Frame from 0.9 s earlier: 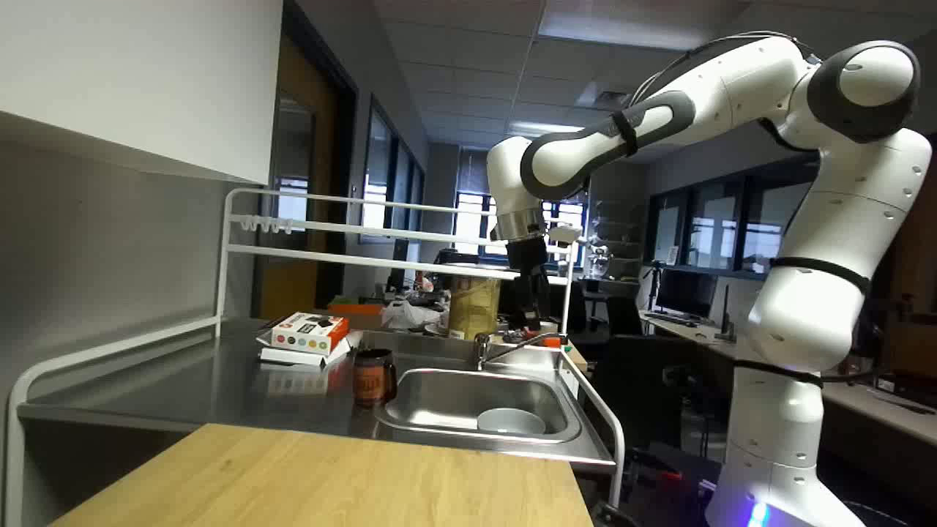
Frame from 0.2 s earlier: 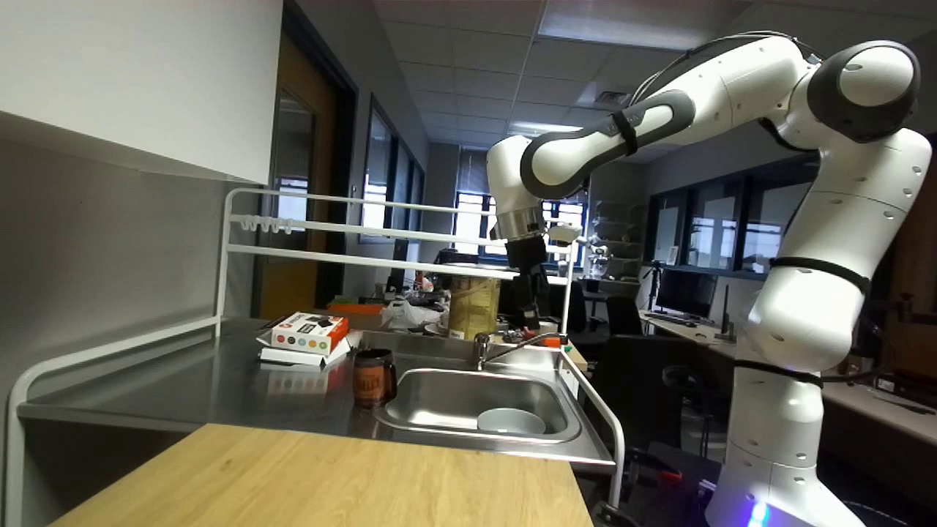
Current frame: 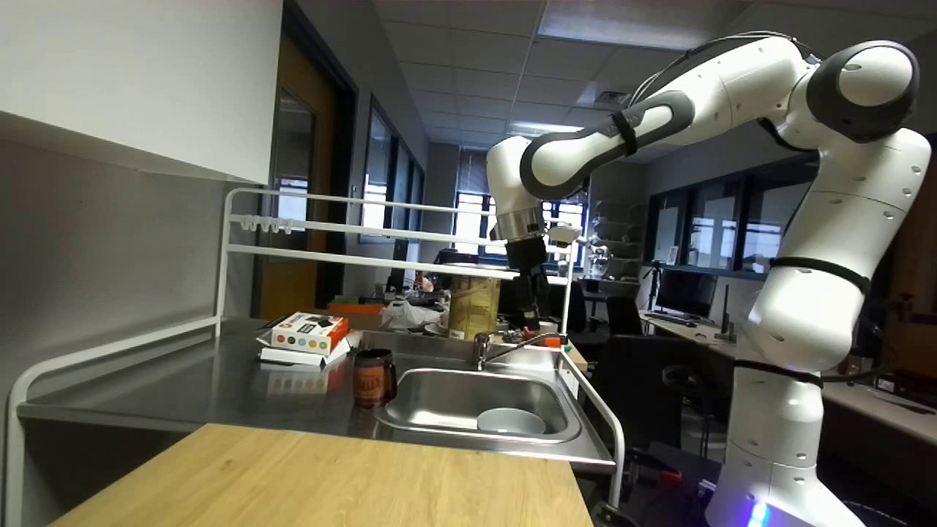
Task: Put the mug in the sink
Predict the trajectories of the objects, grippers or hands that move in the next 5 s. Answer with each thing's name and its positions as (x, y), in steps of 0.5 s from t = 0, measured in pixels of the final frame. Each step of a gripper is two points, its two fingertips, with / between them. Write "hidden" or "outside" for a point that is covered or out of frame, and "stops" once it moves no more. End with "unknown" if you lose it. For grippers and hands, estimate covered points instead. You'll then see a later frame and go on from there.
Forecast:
black and orange mug: (375, 378) (375, 378) (375, 378) (375, 378) (375, 378) (375, 378) (375, 378) (373, 378) (379, 368) (390, 354) (401, 350)
gripper: (544, 315)/(535, 328) (511, 318)/(494, 331) (461, 325)/(436, 340) (421, 324)/(392, 337) (408, 328)/(377, 338) (408, 346)/(377, 357) (402, 353)/(386, 359) (394, 356)/(390, 357) (395, 354)/(392, 355) (408, 336)/(405, 337) (420, 335)/(416, 336)

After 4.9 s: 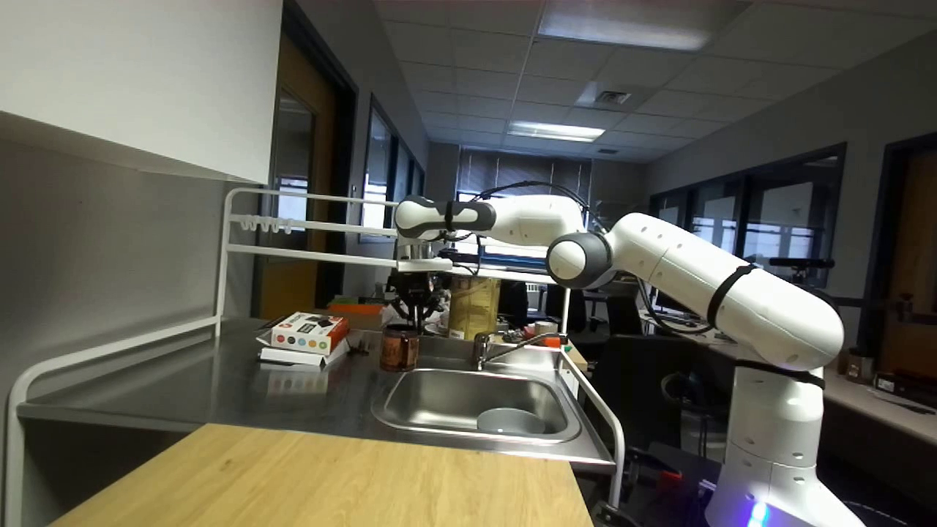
black and orange mug: (400, 348) (407, 359) (408, 359) (400, 361) (389, 366) (380, 376) (395, 392) (440, 389) (478, 368) (455, 358) (433, 390)
gripper: (418, 334)/(415, 334) (426, 346)/(423, 346) (429, 348)/(426, 348) (424, 348)/(421, 347) (411, 353)/(408, 353) (407, 362)/(403, 362) (424, 384)/(420, 384) (475, 384)/(471, 383) (516, 347)/(512, 346) (480, 343)/(476, 343) (453, 386)/(449, 386)

